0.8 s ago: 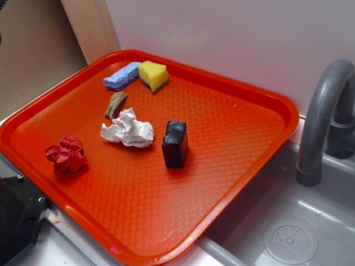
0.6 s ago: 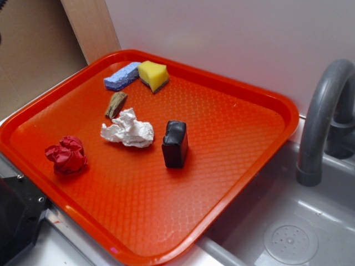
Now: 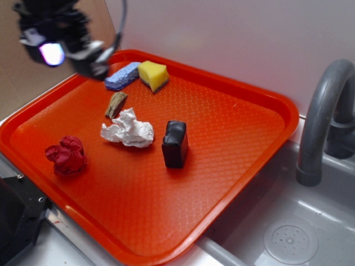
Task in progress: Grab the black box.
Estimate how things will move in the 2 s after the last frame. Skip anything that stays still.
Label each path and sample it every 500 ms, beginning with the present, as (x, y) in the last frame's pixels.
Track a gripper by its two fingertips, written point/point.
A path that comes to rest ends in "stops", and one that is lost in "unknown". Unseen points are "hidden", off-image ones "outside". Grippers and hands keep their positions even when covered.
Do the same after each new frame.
black box: (175, 144) (172, 140) (155, 121) (139, 101) (122, 81)
robot's right gripper: (60, 63)/(95, 72) (129, 93)/(172, 91) (148, 136)/(194, 141) (165, 145)/(198, 154) (124, 81)/(150, 90)

